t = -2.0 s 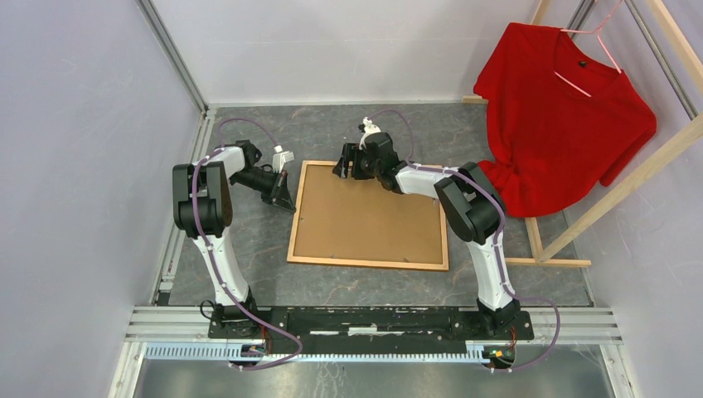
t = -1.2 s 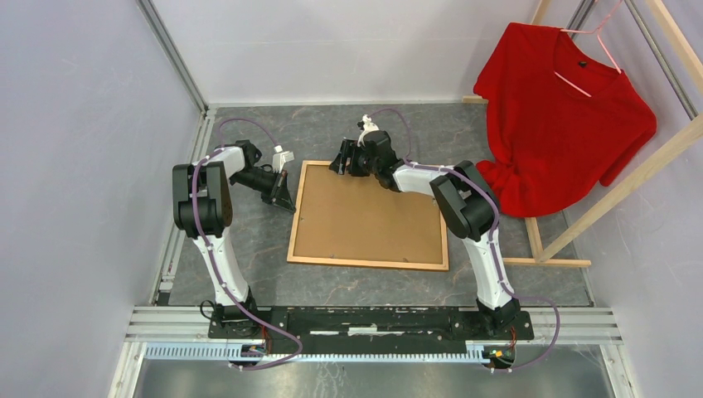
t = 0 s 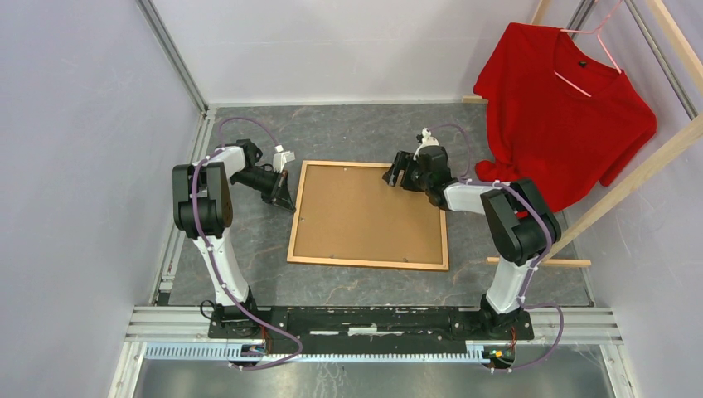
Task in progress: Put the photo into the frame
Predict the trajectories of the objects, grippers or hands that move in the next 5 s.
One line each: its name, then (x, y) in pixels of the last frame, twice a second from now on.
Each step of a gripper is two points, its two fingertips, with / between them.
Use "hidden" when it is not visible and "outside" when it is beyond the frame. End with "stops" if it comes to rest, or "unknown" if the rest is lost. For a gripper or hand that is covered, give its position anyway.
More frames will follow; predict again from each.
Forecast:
wooden picture frame: (369, 215) (369, 215) (369, 215) (370, 215) (371, 214) (371, 213) (366, 206) (357, 206) (355, 207) (377, 216) (386, 220)
robot's left gripper: (295, 210)/(295, 210) (295, 210)/(295, 210) (295, 210)/(295, 210) (296, 210)/(296, 210) (293, 205)/(293, 205) (291, 222)/(291, 222) (309, 256)/(309, 257) (296, 195)/(300, 206) (275, 186)/(278, 189) (300, 232)/(302, 235) (301, 205)/(304, 210)
robot's right gripper: (385, 176)/(403, 180) (382, 171)/(400, 174) (381, 168)/(399, 172) (382, 166)/(399, 170) (383, 154)/(404, 161) (427, 171)/(451, 181) (383, 138)/(404, 145) (385, 136)/(410, 142) (409, 198)/(434, 203) (399, 190)/(422, 195) (393, 177)/(415, 182)

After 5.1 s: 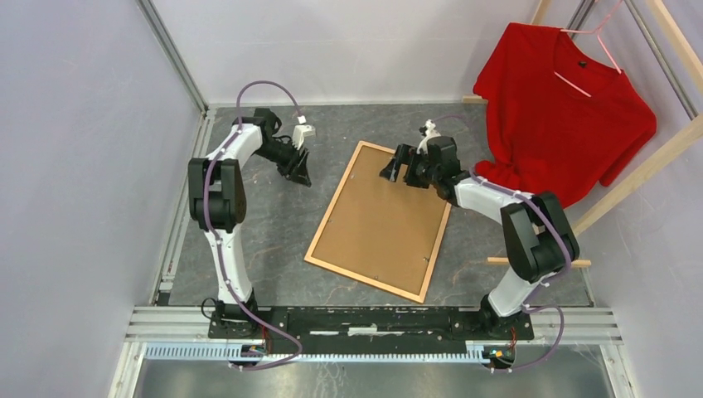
wooden picture frame: (386, 220) (386, 220) (382, 220) (373, 228) stops
robot's left gripper: (307, 180)/(312, 185) (326, 186)/(330, 189) (325, 202)/(327, 203) (310, 234)/(311, 236) (302, 212)/(305, 212) (310, 207)/(311, 207) stops
robot's right gripper: (382, 173)/(404, 177) (438, 185)/(462, 197) (420, 190)/(443, 200) (398, 181)/(422, 189) (365, 170)/(387, 173) (320, 193)/(336, 195) (308, 199)/(323, 201) (306, 201)/(321, 203) (305, 200)/(320, 203) (306, 198)/(320, 203) (312, 199)/(326, 205)

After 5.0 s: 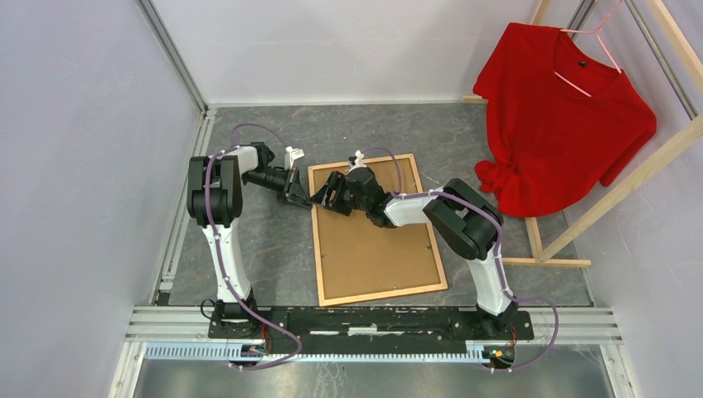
robot's left gripper: (312, 207)/(312, 207) (312, 207)/(312, 207) (312, 207)/(312, 207) (312, 207)/(312, 207) (312, 207)/(312, 207) (312, 207)/(312, 207) (312, 207)/(312, 207) (312, 207)/(312, 207) (312, 207)/(312, 207) (302, 211)/(303, 211) (311, 245)/(312, 246)
robot's right gripper: (312, 200)/(326, 205) (308, 197)/(322, 203) (308, 198)/(321, 203) (308, 199)/(322, 204) (305, 199)/(319, 205) (304, 197)/(319, 202) (314, 197)/(330, 202) (304, 199)/(319, 203) (302, 199)/(317, 203) (357, 165)/(377, 173) (399, 172)/(421, 182)

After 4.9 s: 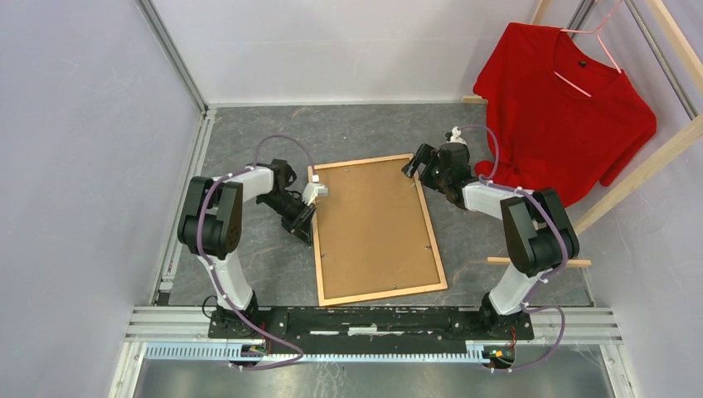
wooden picture frame: (372, 231) (367, 219) (360, 206) (360, 206) (362, 209) (366, 219) stops
robot's left gripper: (309, 242)/(310, 243) (322, 260)/(325, 265) (311, 226)/(317, 240) (269, 162)/(275, 165) (283, 187)/(284, 187) (284, 240)/(286, 241) (285, 219)/(288, 221) (291, 220)/(292, 221) stops
robot's right gripper: (403, 170)/(425, 180) (355, 148)/(378, 153) (369, 151)/(392, 155) (410, 200)/(435, 204) (412, 227)/(434, 233) (416, 199)/(440, 204) (405, 181)/(429, 184) (326, 220)/(343, 217) (288, 229)/(303, 225) stops

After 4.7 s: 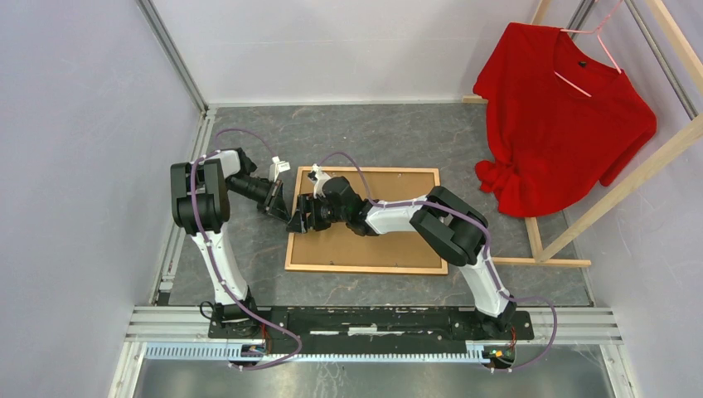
wooden picture frame: (367, 220) (367, 220) (367, 220) (367, 220) (367, 220) (366, 220) (361, 219) (356, 216) (354, 212) (352, 208) (351, 205)
robot's left gripper: (291, 221)/(292, 221) (292, 221)/(292, 221) (292, 221)/(292, 221) (284, 210)/(291, 212) (277, 212)/(284, 219) (271, 229)/(280, 239) (271, 231)/(276, 260) (276, 218)/(274, 247) (282, 215)/(280, 234) (282, 209)/(282, 216) (281, 201)/(281, 208)
robot's right gripper: (287, 230)/(302, 226) (285, 230)/(299, 227) (284, 230)/(298, 226) (319, 236)/(332, 217) (351, 281)/(357, 262) (359, 274)/(361, 264) (353, 268)/(353, 268) (332, 251)/(332, 251) (329, 242)/(329, 242) (318, 239)/(329, 210) (337, 235)/(344, 202)

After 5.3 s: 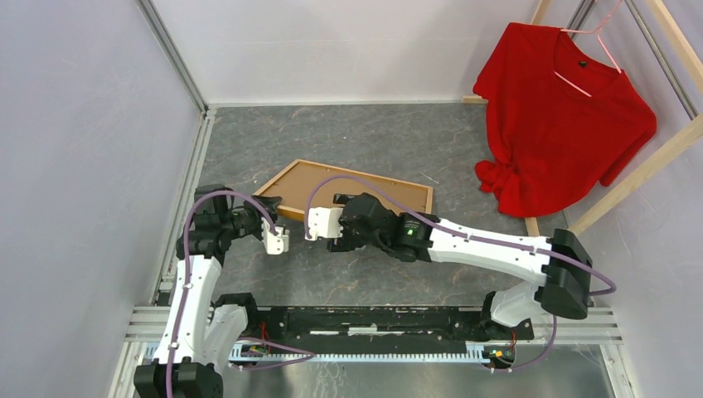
robot's left gripper: (281, 199)/(281, 206) (276, 174)/(282, 206) (249, 127)/(275, 157) (254, 166)/(276, 186) (253, 188)/(274, 203) (243, 201)/(268, 202) (243, 196)/(269, 197) (251, 191)/(277, 193) (255, 185)/(283, 187) stops
robot's right gripper: (346, 230)/(349, 202) (348, 218)/(351, 199) (328, 146)/(339, 134) (378, 165)/(379, 165) (397, 189)/(409, 187) (443, 192)/(474, 193) (480, 205)/(512, 212) (492, 201)/(523, 211) (480, 197)/(512, 201) stops

